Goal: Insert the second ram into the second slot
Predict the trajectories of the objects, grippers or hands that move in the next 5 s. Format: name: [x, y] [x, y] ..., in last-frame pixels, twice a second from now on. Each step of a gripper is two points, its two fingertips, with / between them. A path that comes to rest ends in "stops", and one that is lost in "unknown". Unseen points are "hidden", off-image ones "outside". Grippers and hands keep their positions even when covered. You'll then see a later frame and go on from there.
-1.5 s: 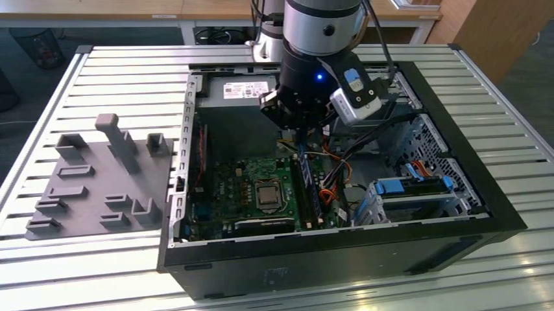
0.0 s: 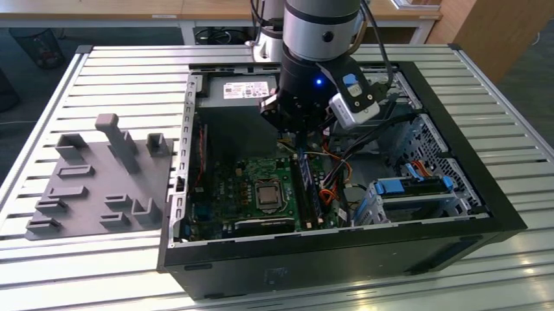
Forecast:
black robot gripper: [301, 161]/[307, 161] [302, 163]/[308, 163] [302, 166]/[308, 166] [302, 168]/[308, 168] [303, 170]/[309, 170] [303, 172]/[309, 172] [303, 173]/[309, 173] [303, 175]/[309, 175] stops

